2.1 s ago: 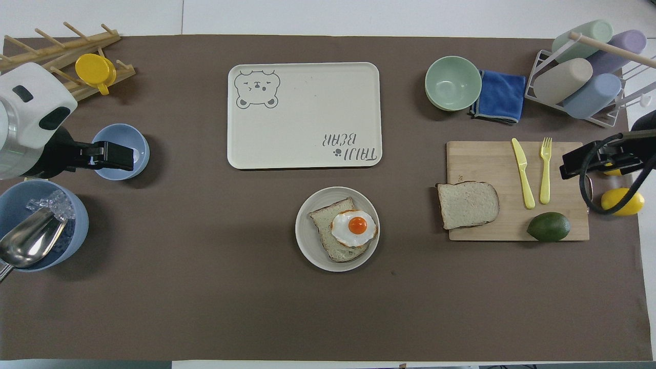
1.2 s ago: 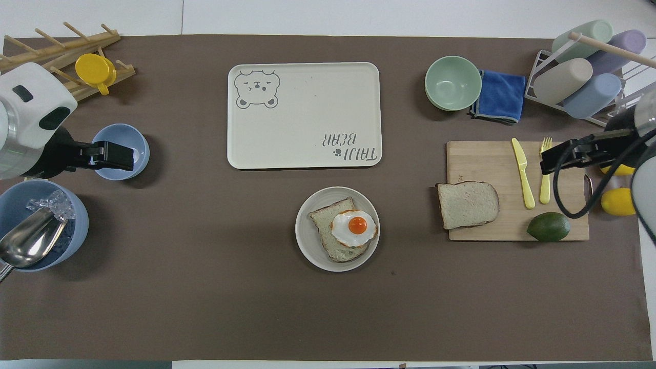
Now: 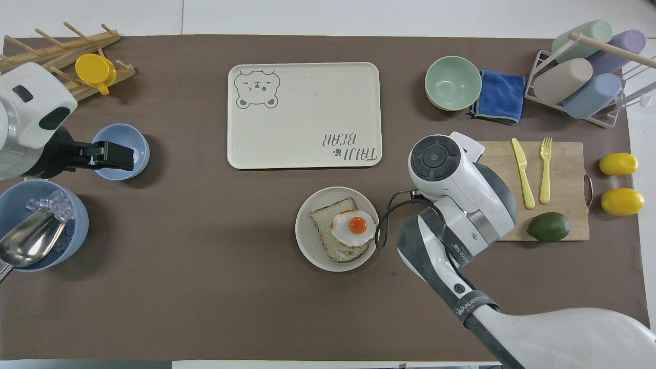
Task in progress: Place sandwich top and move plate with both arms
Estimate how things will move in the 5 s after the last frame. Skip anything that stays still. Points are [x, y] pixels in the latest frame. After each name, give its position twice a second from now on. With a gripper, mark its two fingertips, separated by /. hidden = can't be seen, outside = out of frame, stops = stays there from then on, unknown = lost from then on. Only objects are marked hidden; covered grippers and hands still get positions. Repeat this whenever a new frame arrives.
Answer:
plain bread slice: hidden hidden hidden hidden [466, 203] [425, 209] [354, 223] [354, 227] stops
robot's left gripper: [129, 162]/[74, 164] [129, 162]/[74, 164] [129, 162]/[74, 164] [129, 162]/[74, 164] [129, 162]/[74, 164] [128, 162]/[74, 164] [118, 160]/[63, 164] [110, 159]/[55, 164] [110, 159]/[55, 164] [110, 160]/[56, 164] [143, 166]/[93, 172]
robot's right gripper: [467, 189]/[429, 196] [463, 197]/[428, 203] [463, 198]/[432, 205] [462, 199]/[440, 204] [450, 201]/[446, 203] [391, 205]/[388, 206] [339, 224]/[336, 225] [336, 226]/[332, 227] [332, 229]/[329, 230] [350, 220]/[320, 221] [406, 179]/[363, 181]

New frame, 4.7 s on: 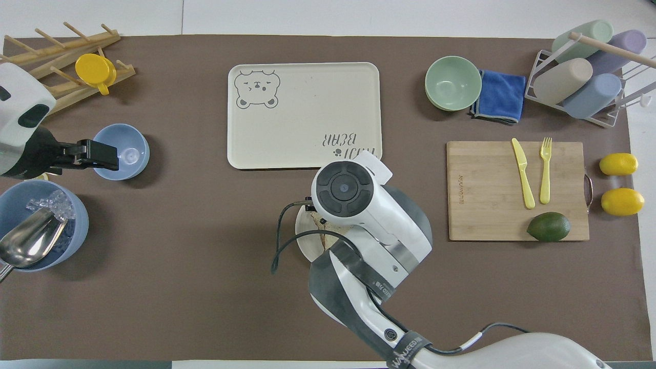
plain bread slice: [354, 232] [354, 232] [354, 232] [354, 232] [354, 232] [354, 232] [354, 232] [353, 231] [350, 225] [339, 188] [323, 131]
round white plate: [337, 229] [337, 229] [337, 229] [337, 229] [337, 229] [337, 229] [337, 229] [336, 228] [333, 222] [320, 188] [304, 134]
bread slice with fried egg: [341, 230] [341, 230] [341, 230] [341, 230] [341, 230] [341, 230] [341, 230] [341, 229] [337, 223] [325, 188] [309, 134]
robot's left gripper: [113, 162]/[59, 166] [189, 174]/[143, 179] [266, 200]/[227, 201] [305, 220]/[269, 221] [309, 224]/[281, 226] [305, 226]/[286, 228] [304, 228]/[292, 229] [300, 227]/[298, 227] [294, 217]/[292, 218] [273, 174]/[272, 175] [265, 134]/[264, 135]
robot's right gripper: [362, 206]/[323, 207] [448, 163]/[402, 165] [537, 145]/[485, 150] [612, 145]/[554, 152] [603, 159]/[548, 164] [613, 187]/[560, 190] [626, 184]/[572, 186] [626, 183]/[572, 185] [626, 183]/[571, 185] [633, 180]/[577, 181] [635, 180]/[579, 181]

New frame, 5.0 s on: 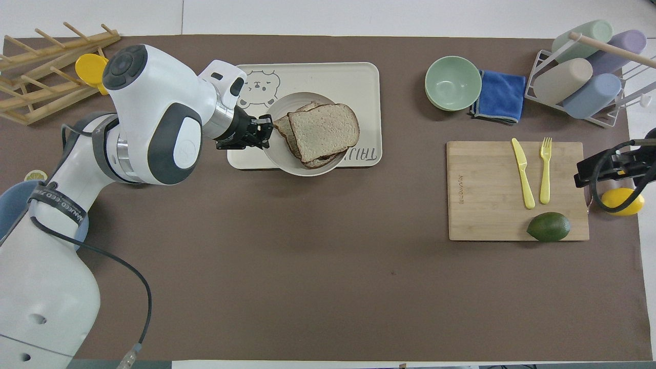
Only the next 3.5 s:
plain bread slice: [323, 131] [318, 109] stops
round white plate: [304, 134] [302, 110] stops
bread slice with fried egg: [309, 134] [305, 111] [308, 113] stops
robot's left gripper: [265, 134]/[264, 135] [265, 118]/[263, 118] [266, 117]/[265, 118] [273, 117]/[260, 122] [257, 101]/[224, 110] [194, 102]/[152, 108] [145, 105]/[96, 114] [115, 144]/[59, 149]

